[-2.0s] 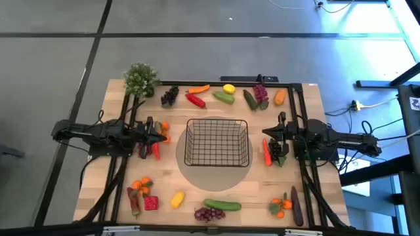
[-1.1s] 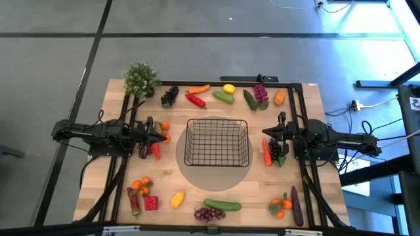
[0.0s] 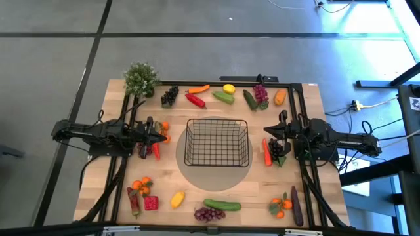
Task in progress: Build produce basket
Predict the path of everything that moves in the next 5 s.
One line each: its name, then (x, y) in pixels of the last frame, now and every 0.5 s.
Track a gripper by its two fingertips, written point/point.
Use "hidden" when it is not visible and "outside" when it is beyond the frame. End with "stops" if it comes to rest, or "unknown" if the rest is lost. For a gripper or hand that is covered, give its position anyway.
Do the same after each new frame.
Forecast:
robot's left gripper: (167, 139)/(167, 139) (167, 139)/(167, 139) (164, 132)/(164, 132) (155, 122)/(155, 122) (154, 116)/(154, 116) (153, 116)/(153, 116) (154, 115)/(154, 115) (154, 112)/(154, 112) (153, 109)/(153, 109) stops
robot's right gripper: (264, 129)/(264, 129) (264, 123)/(264, 123) (265, 114)/(265, 114) (257, 105)/(257, 105) (257, 108)/(259, 106) (258, 125)/(266, 124) (257, 128)/(265, 126) (251, 119)/(258, 117) (245, 101)/(252, 99) (246, 95)/(252, 93) (246, 97)/(252, 94)

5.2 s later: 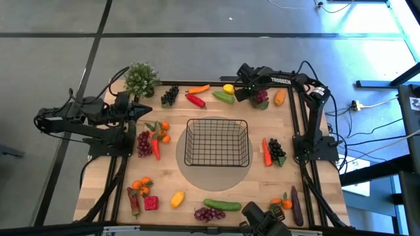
dark green cucumber: (250, 100) (251, 100) (248, 97) (246, 94) (238, 108) (229, 130) (228, 135) (227, 139) stops
robot's left gripper: (153, 108)/(153, 108) (153, 108)/(153, 108) (154, 109)/(154, 109) (162, 115)/(162, 115) (163, 117)/(163, 117) (163, 119)/(163, 119) (163, 119)/(163, 119) (163, 119)/(163, 119) (163, 129)/(163, 129) stops
robot's right gripper: (247, 96)/(252, 94) (248, 98)/(253, 96) (246, 100)/(247, 100) (240, 92)/(241, 91) (229, 106)/(230, 104) (218, 130)/(219, 129) (217, 136)/(217, 135) (219, 142)/(220, 141) (220, 141)/(220, 140) (217, 142)/(218, 139) (216, 142)/(217, 138)

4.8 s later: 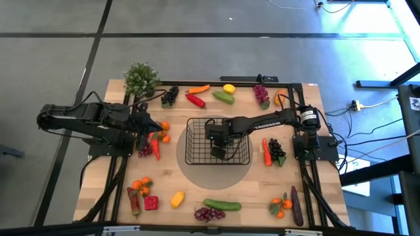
robot's left gripper: (163, 129)/(163, 129) (163, 129)/(163, 129) (163, 129)/(163, 129) (163, 129)/(163, 129) (163, 128)/(163, 128) (163, 128)/(163, 128) (163, 127)/(163, 127) (153, 123)/(153, 123) (146, 145)/(146, 145) (146, 148)/(147, 151) (145, 156)/(146, 160)
robot's right gripper: (217, 141)/(218, 139) (215, 143)/(217, 137) (208, 151)/(209, 146) (215, 149)/(217, 143) (218, 145)/(220, 140) (216, 145)/(217, 139) (209, 138)/(210, 131) (214, 129)/(214, 122) (225, 122)/(225, 114) (231, 130)/(230, 122) (244, 134)/(243, 126)

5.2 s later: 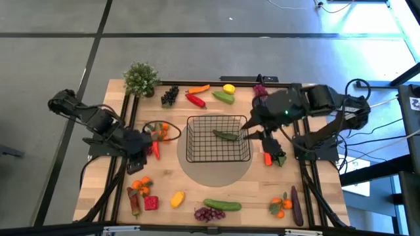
long green cucumber: (222, 205) (222, 205) (222, 205) (222, 205) (222, 205) (222, 205) (221, 205) (220, 204) (218, 203) (214, 196) (209, 186)
robot's left gripper: (147, 161)/(147, 164) (146, 172)/(145, 175) (143, 178)/(142, 182) (147, 174)/(146, 178) stops
robot's right gripper: (243, 138)/(242, 130) (238, 155)/(236, 148) (241, 178)/(241, 172) (242, 201)/(241, 194) (234, 210)/(233, 203) (234, 211)/(234, 204) (234, 210)/(234, 203) (232, 208)/(233, 203) (230, 207)/(230, 205) (231, 202)/(231, 200) (229, 196)/(229, 194)

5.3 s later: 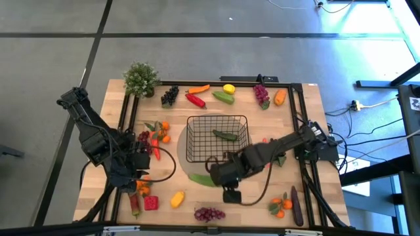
long green cucumber: (207, 180) (214, 166) (221, 151) (225, 142) stops
robot's left gripper: (150, 170)/(149, 174) (158, 158)/(158, 162) (164, 144)/(165, 148) (166, 140)/(167, 144) (166, 140)/(167, 144) (166, 140)/(167, 144) (168, 124)/(171, 127) (166, 108)/(169, 110) (170, 94)/(173, 96) (169, 87)/(172, 89) (168, 86)/(171, 88)
robot's right gripper: (223, 183)/(223, 181) (227, 147)/(228, 145) (231, 144)/(231, 142) (235, 145)/(236, 143) (234, 147)/(235, 140) (231, 145)/(233, 137) (227, 118)/(230, 108) (233, 102)/(235, 94) (225, 92)/(229, 86) (228, 100)/(229, 93) (230, 101)/(231, 94)

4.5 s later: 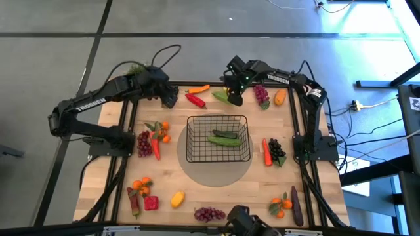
light green gourd: (223, 97) (223, 97) (223, 97) (223, 97) (222, 96) (218, 103) (221, 125) (224, 132) stops
robot's right gripper: (228, 100)/(229, 93) (230, 101)/(231, 94) (230, 103)/(231, 96) (230, 102)/(231, 99) (231, 101)/(232, 98) (229, 107)/(229, 103) (232, 128)/(232, 125) (236, 134)/(236, 131) (237, 136)/(236, 128) (231, 130)/(230, 121) (231, 96)/(234, 87)

